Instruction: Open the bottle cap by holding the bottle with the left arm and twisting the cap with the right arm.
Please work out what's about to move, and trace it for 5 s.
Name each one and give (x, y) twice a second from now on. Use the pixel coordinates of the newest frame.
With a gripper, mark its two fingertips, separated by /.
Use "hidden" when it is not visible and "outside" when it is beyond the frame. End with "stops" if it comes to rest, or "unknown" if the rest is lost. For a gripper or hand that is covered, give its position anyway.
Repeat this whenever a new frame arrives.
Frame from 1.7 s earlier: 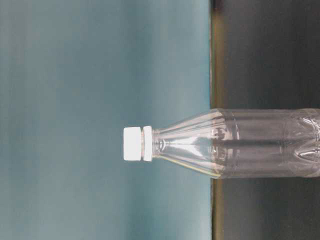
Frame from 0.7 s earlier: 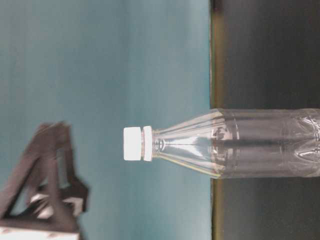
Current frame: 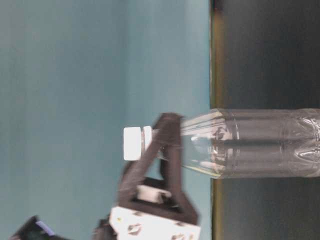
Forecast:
left gripper: outside outside outside outside outside (74, 51)/(44, 80) (109, 105)/(87, 162) (131, 115)/(117, 163) (138, 122)/(130, 156) (134, 131)/(130, 147) (129, 143)/(130, 134)
right gripper: (171, 115)/(174, 119) (222, 117)/(214, 122) (273, 120)/(254, 126) (303, 121)/(277, 128) (302, 119)/(276, 128) (302, 118)/(275, 127) (302, 118)/(275, 127) stops

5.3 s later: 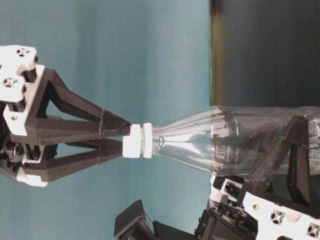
left gripper: (128, 149)/(130, 129) (128, 149)/(131, 130) (121, 156)/(124, 135) (81, 159)/(93, 128) (70, 143)/(80, 135) (122, 119)/(119, 162) (141, 124)/(141, 154) (141, 133)/(142, 146) (141, 142)/(144, 139) (140, 145)/(145, 131) (140, 144)/(146, 124)
right gripper: (302, 116)/(275, 126) (302, 116)/(275, 126) (301, 116)/(275, 126) (301, 116)/(274, 125) (301, 116)/(274, 125) (301, 116)/(274, 125) (301, 116)/(275, 126) (302, 116)/(275, 126) (302, 116)/(276, 127) (303, 113)/(277, 125) (303, 109)/(277, 121)

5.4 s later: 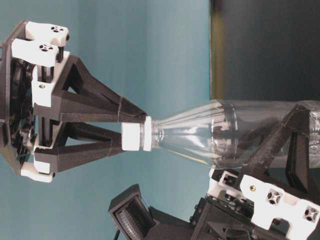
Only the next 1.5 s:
left gripper: (139, 143)/(146, 118) (107, 129)/(111, 105) (75, 115)/(76, 93) (44, 101)/(41, 80)

